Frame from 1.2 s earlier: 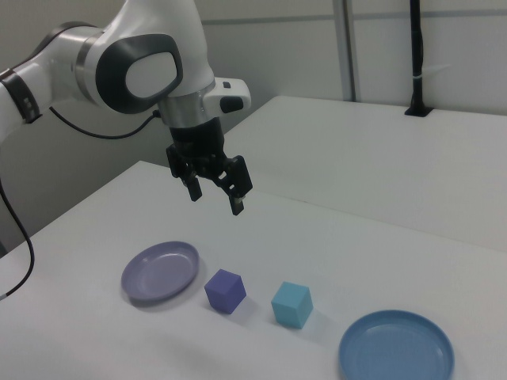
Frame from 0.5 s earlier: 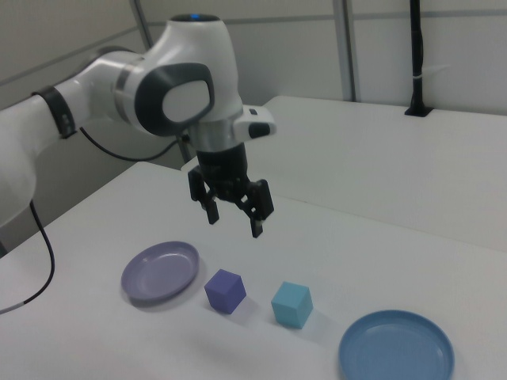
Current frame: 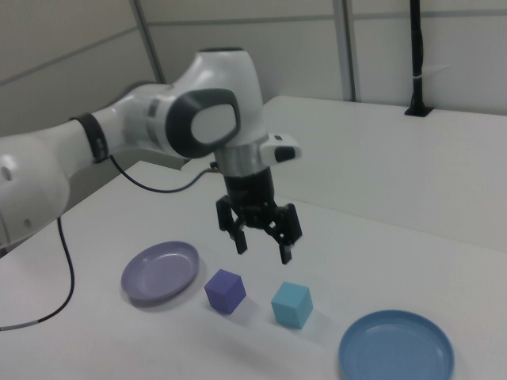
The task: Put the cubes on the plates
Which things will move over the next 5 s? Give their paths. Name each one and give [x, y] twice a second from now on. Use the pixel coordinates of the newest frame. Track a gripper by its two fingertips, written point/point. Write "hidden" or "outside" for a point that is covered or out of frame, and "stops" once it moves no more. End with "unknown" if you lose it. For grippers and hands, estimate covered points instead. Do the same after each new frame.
light blue cube: [292, 305] [292, 305] [292, 305] [294, 304] [300, 300] [306, 296] [325, 306] [364, 334] [394, 355] stops
gripper: [286, 261]/[245, 253] [310, 284]/[272, 276] [288, 300]/[254, 291] [298, 298]/[266, 287] [307, 310]/[276, 298] [306, 314]/[285, 305] [349, 302]/[330, 288] [406, 362]/[388, 341] [402, 361]/[373, 330] [352, 292]/[324, 266] [257, 265]/[230, 250]

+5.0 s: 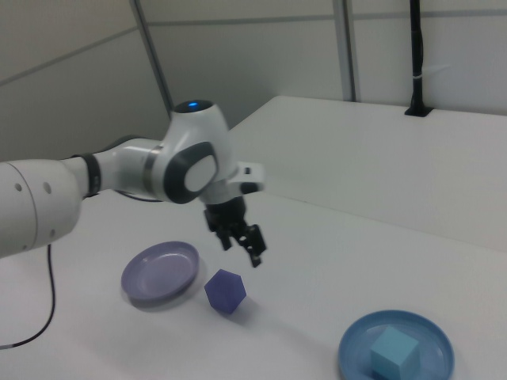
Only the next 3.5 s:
purple cube: [226, 291] [227, 293] [228, 294] [205, 276] [169, 250] [166, 256] [163, 261] [163, 261]
gripper: [257, 265]/[230, 250] [227, 285]/[200, 274] [237, 303]/[212, 293] [227, 289]/[211, 282] [168, 257]/[153, 253] [164, 262]/[149, 259] [161, 255]/[139, 251] [187, 241]/[163, 234]

